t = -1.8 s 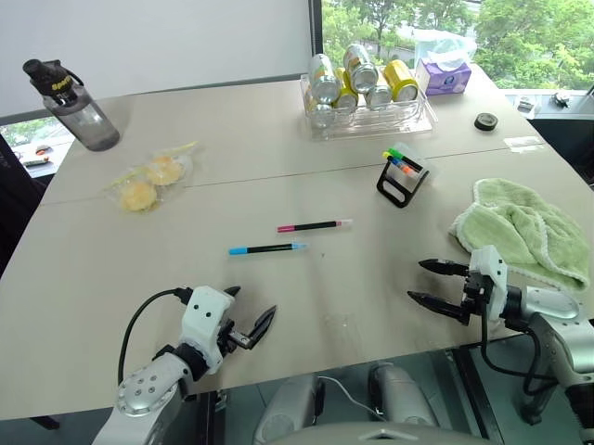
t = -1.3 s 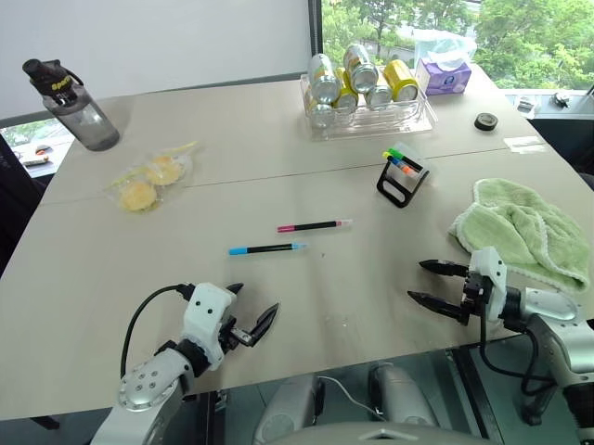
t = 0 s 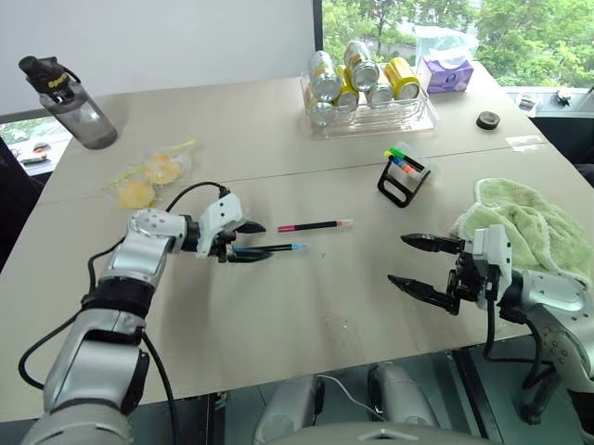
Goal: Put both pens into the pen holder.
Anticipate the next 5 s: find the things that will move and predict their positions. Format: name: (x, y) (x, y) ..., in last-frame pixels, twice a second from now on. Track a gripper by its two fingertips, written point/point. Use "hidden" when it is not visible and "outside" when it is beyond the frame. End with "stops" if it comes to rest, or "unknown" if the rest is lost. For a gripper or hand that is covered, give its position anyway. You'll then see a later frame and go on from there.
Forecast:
black pen with blue ends: (268, 248) (299, 248) (330, 248) (349, 217) (374, 163) (398, 117) (403, 137) (402, 157) (406, 162) stops
black pen with pink end: (315, 225) (322, 203) (329, 180) (327, 180) (326, 180) (326, 180) (326, 180) (326, 180) (330, 180) stops
left gripper: (266, 230)/(274, 254) (297, 239)/(302, 255) (327, 248)/(330, 256) (325, 239)/(336, 256) (311, 222)/(330, 249) (302, 196)/(325, 226) (302, 193)/(328, 221) (301, 194)/(327, 220) (292, 184)/(321, 201) (310, 176)/(339, 182) (325, 175)/(351, 175)
right gripper: (400, 237)/(387, 276) (378, 229)/(363, 257) (355, 220)/(339, 237) (349, 184)/(340, 192) (363, 135)/(357, 142) (377, 96)/(372, 109) (381, 116)/(376, 128) (383, 114)/(367, 153) (397, 170)/(380, 211) (416, 202)/(395, 239) (429, 211)/(403, 247)

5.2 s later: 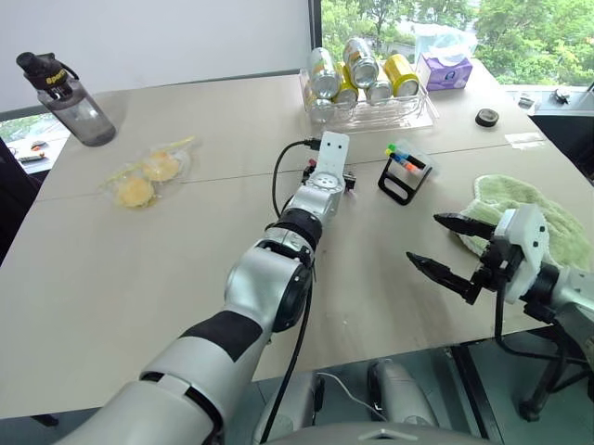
black pen with blue ends: (408, 162) (407, 162) (401, 162) (394, 161) (402, 161) (397, 160) (397, 160) hidden hidden hidden (400, 161)
black pen with pink end: (332, 180) (332, 180) hidden hidden (305, 171) (329, 158) (328, 154) (340, 166) (355, 158) (373, 145) (388, 143)
left gripper: (325, 176)/(350, 174) (329, 182)/(351, 177) (330, 183)/(345, 180) (331, 184)/(340, 183) (301, 178)/(307, 180) (320, 169)/(326, 175) (318, 165)/(324, 172) (333, 177)/(339, 183) (326, 176)/(338, 187) (315, 174)/(335, 191) (306, 172)/(333, 194)
right gripper: (432, 216)/(406, 252) (440, 214)/(412, 250) (451, 211)/(420, 244) (461, 209)/(428, 238) (415, 178)/(385, 202) (346, 165)/(320, 176) (338, 164)/(319, 171) (346, 144)/(327, 150) (353, 133)/(336, 141) (362, 120)/(350, 131) (371, 120)/(364, 132)

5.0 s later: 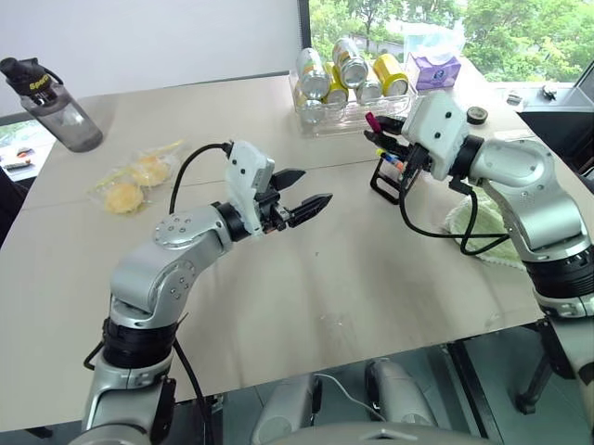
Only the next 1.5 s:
black pen with pink end: (388, 143) (394, 149) (401, 156) (406, 160)
left gripper: (306, 172)/(333, 194) (301, 181)/(327, 204) (295, 191)/(322, 215) (274, 217)/(300, 242)
right gripper: (371, 120)/(364, 132) (377, 132)/(365, 154) (383, 144)/(365, 177) (394, 194)/(375, 230)

